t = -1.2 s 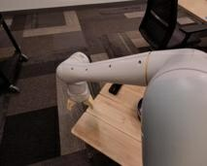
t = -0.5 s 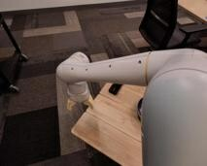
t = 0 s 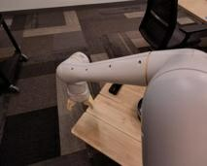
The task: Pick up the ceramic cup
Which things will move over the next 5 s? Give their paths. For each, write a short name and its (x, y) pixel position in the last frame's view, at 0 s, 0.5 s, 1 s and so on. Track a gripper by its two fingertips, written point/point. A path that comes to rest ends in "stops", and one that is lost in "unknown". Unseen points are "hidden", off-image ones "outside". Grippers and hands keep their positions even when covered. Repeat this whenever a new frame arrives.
robot's right gripper: (73, 108)/(93, 106) (79, 105)/(99, 104) (79, 105)/(99, 104) (95, 96)/(115, 97) (117, 86)/(136, 86) (121, 85)/(140, 85) (129, 85)/(148, 86) (150, 83)/(170, 86) (155, 82)/(175, 87) (157, 81)/(177, 86) (166, 83)/(186, 89)

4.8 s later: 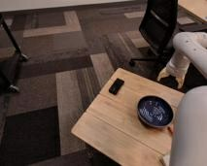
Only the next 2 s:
pale ceramic cup: hidden (193, 104) (193, 104) (194, 102) (194, 96)
robot's right gripper: (161, 81)/(180, 87) (175, 88)/(196, 94) (180, 95)/(201, 101) (185, 99)/(189, 100) (187, 89)/(189, 89)

